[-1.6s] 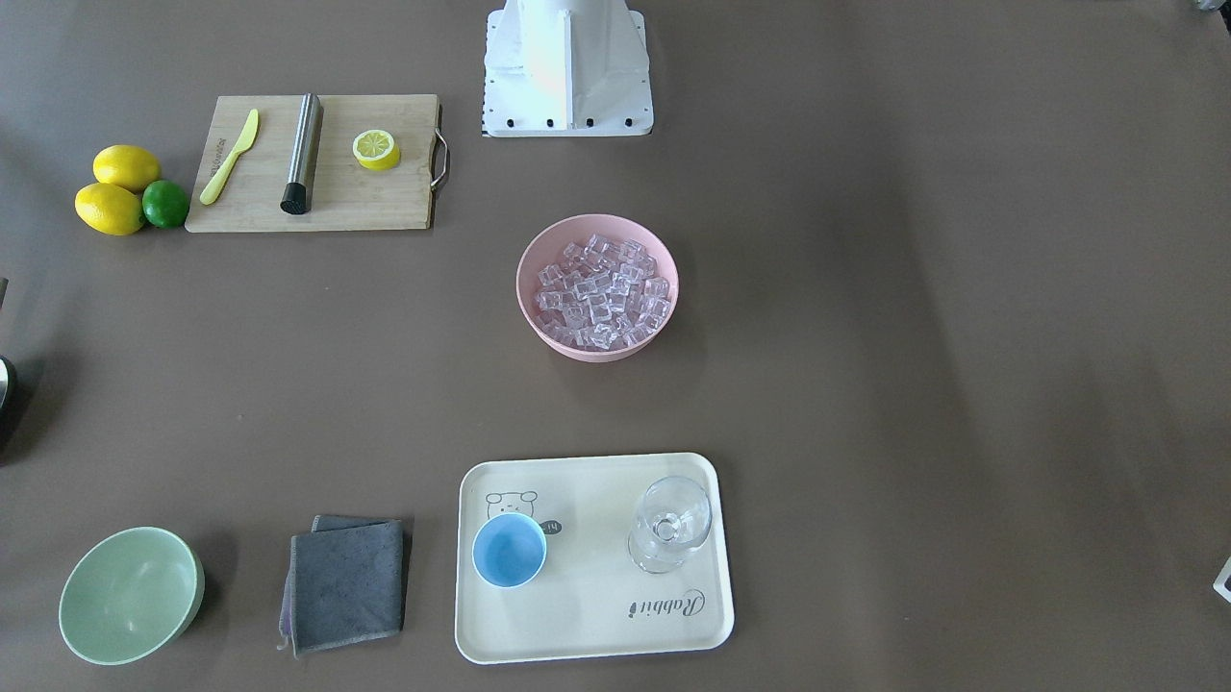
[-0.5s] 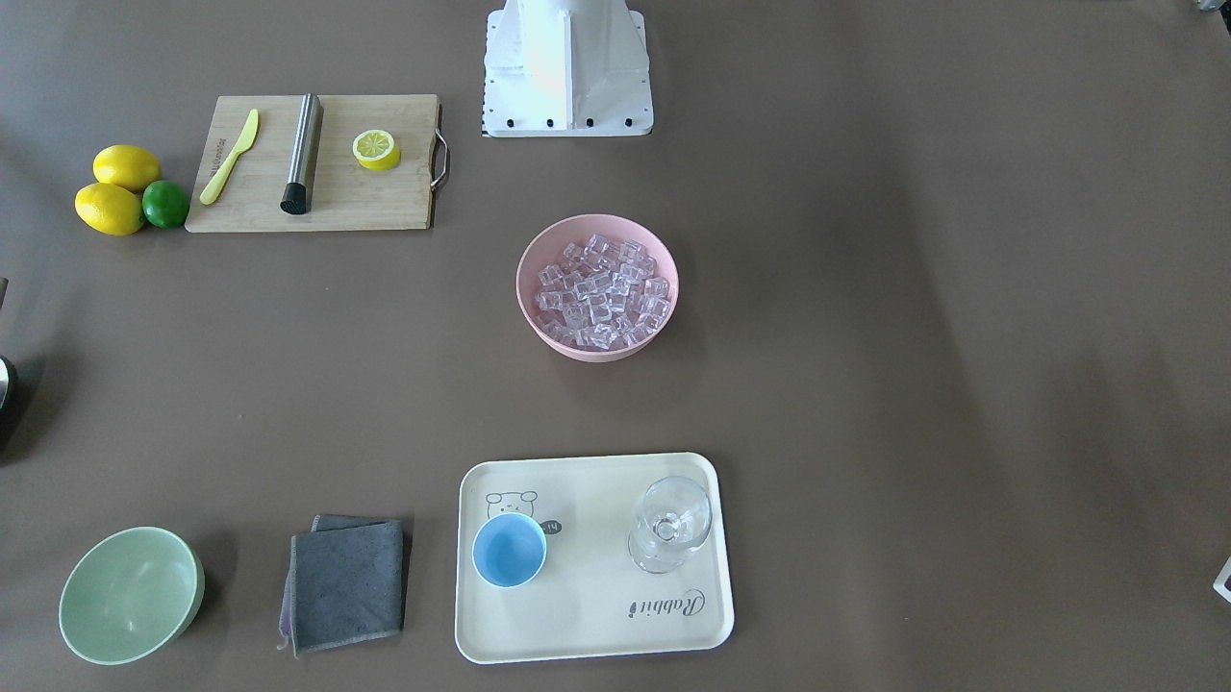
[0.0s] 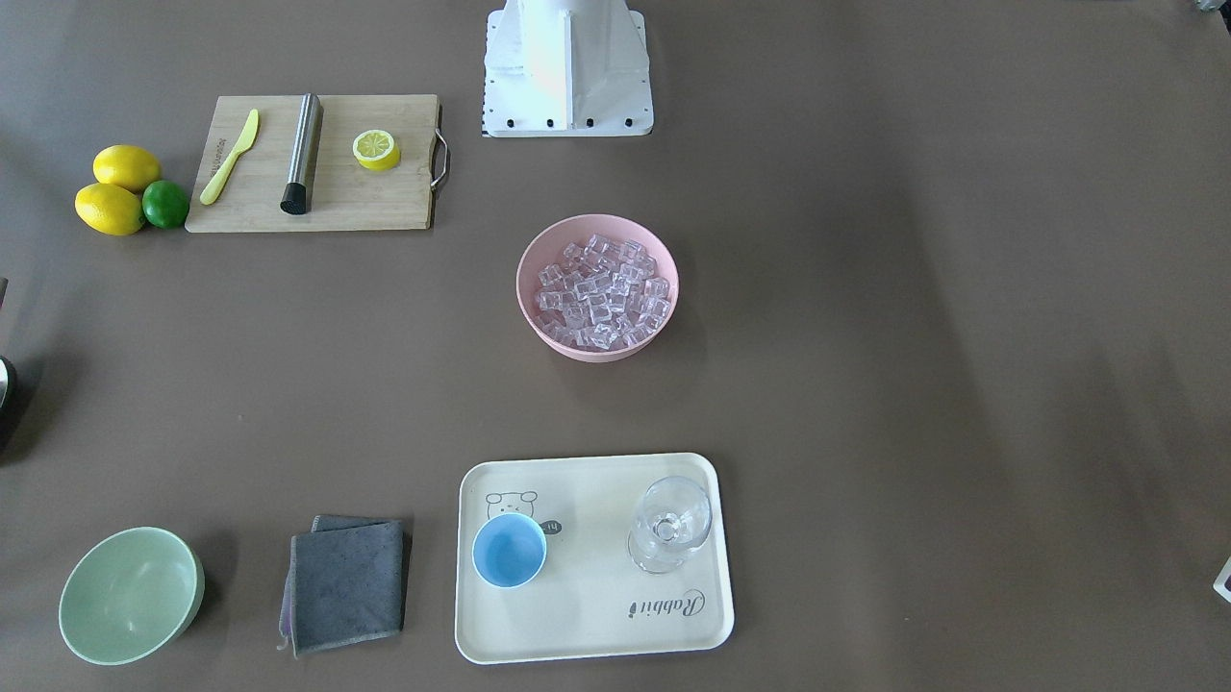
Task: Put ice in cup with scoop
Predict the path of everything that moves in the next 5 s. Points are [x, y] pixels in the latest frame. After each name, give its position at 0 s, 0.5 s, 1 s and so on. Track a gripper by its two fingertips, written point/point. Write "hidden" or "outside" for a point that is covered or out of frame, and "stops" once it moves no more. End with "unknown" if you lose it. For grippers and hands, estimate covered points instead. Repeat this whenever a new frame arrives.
metal scoop: [2, 379] [2, 379] [2, 379] [2, 379] [2, 379] [2, 379] [2, 379] [4, 379] [9, 379] [20, 374] [45, 362]
robot's left gripper: outside outside outside outside/[1204, 233] outside/[1170, 238] [1177, 247]/[1114, 236] [1081, 268]/[1018, 240] [1000, 274]/[944, 234] [909, 287]/[862, 238] [849, 280]/[812, 226] [832, 253]/[798, 195]

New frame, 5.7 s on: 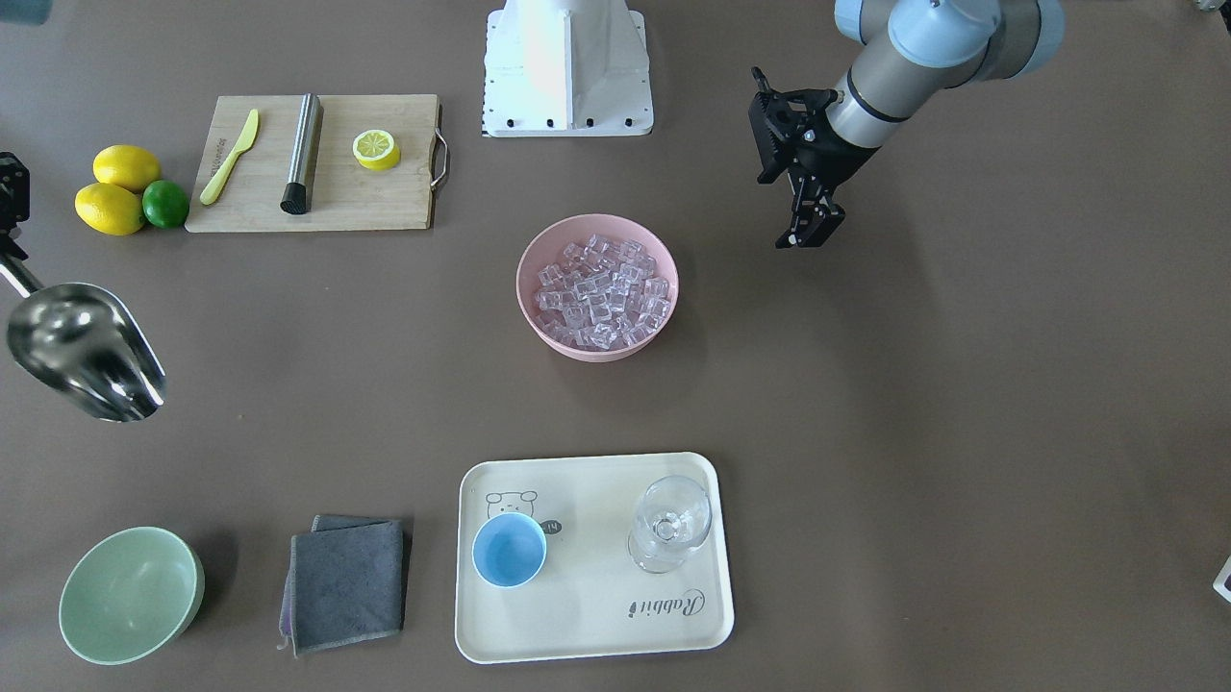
metal scoop: [79, 344] [207, 318] [272, 290] [331, 263] [390, 236] [442, 241] [494, 248] [504, 253] [503, 256] [514, 261] [535, 266]
robot's left gripper: [780, 248]/[761, 189] [712, 263]/[700, 210] [696, 271]/[683, 218] [695, 289]/[680, 238] [698, 292]/[682, 240] [702, 295]/[687, 244] [715, 304]/[697, 251] [714, 315]/[696, 262] [701, 328]/[683, 276] stops
robot's right gripper: outside [77, 280]/[61, 294] [145, 243]/[135, 259] [205, 218]/[197, 233] [256, 197]/[250, 212] [340, 190]/[336, 205] [393, 204]/[390, 219] [401, 215]/[399, 230] [406, 218]/[405, 233] [421, 223]/[419, 238] [436, 232]/[435, 247]

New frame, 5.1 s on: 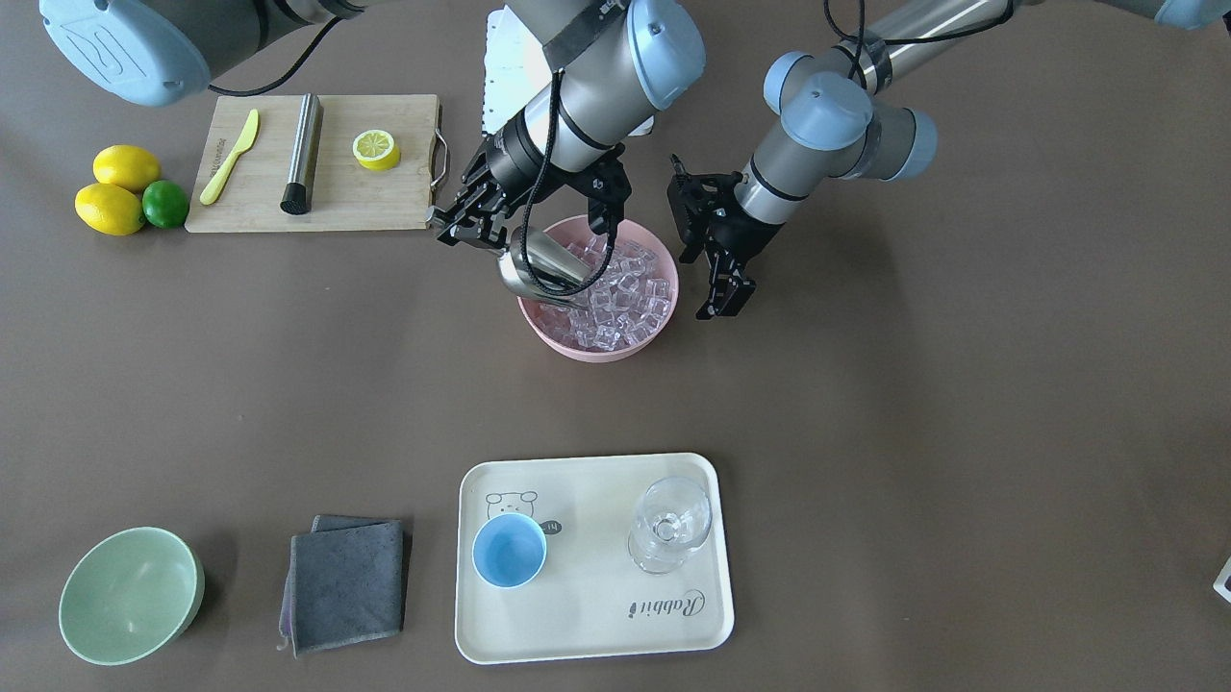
metal scoop: [541, 267] [544, 273] [547, 278] [551, 281] [557, 281] [563, 281] stops
robot's right gripper: [440, 235]/[438, 249] [445, 248]/[443, 262] [446, 258]/[445, 272] [449, 268]/[448, 281] [454, 276]/[452, 288] [457, 273]/[456, 286] [460, 276]/[458, 289] [461, 283]/[458, 296] [463, 294]/[459, 307] [466, 286]/[463, 299] [460, 281]/[456, 295]

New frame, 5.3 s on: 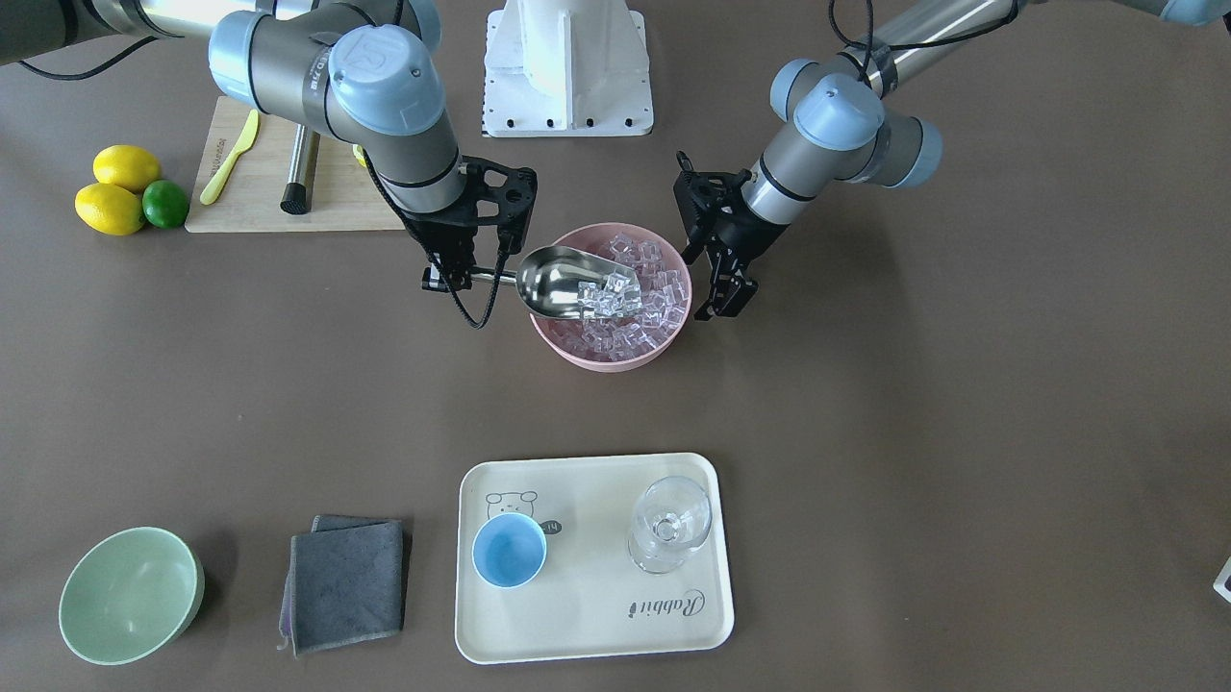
metal scoop: [567, 284] [503, 337] [438, 389] [376, 441] [398, 458] [421, 475] [414, 477] [384, 467] [367, 461] hidden hidden
clear ice cubes: [610, 296] [544, 355] [479, 414] [416, 472] [456, 498] [495, 525] [514, 541] [517, 549] stops
robot's left gripper: [695, 324]/[678, 272] [711, 325]/[693, 272] [764, 311]/[740, 254] [877, 308]/[839, 247] [999, 313]/[938, 261] [1065, 310]/[997, 270] outside/[1183, 266] outside outside outside outside
robot's right gripper: [452, 281]/[448, 295] [368, 288]/[359, 303] [280, 336]/[265, 351] [283, 414]/[265, 429] [295, 437]/[277, 453] [306, 418]/[292, 435] [298, 410]/[286, 428] [263, 397]/[248, 414] [119, 341]/[96, 352] outside outside

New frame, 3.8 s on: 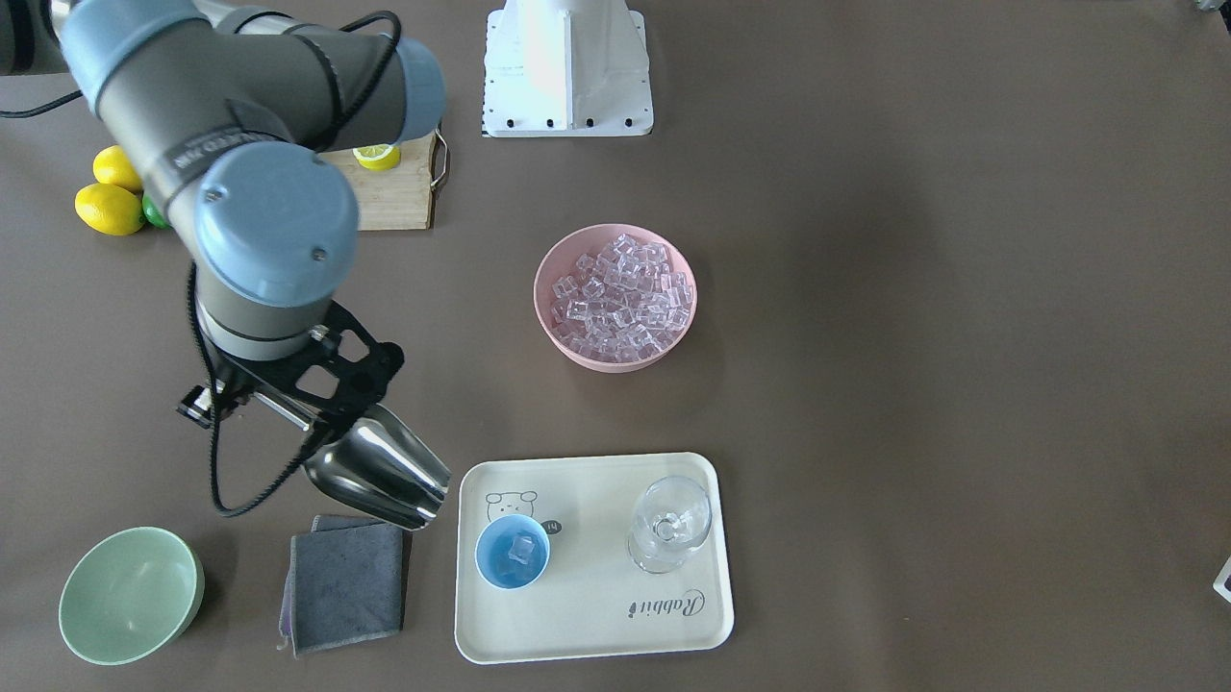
metal scoop: [367, 461] hidden hidden hidden hidden hidden [2, 385] stops
robot's right gripper: [178, 367]/[159, 382] [40, 317]/[17, 322] outside outside outside outside outside outside outside outside outside

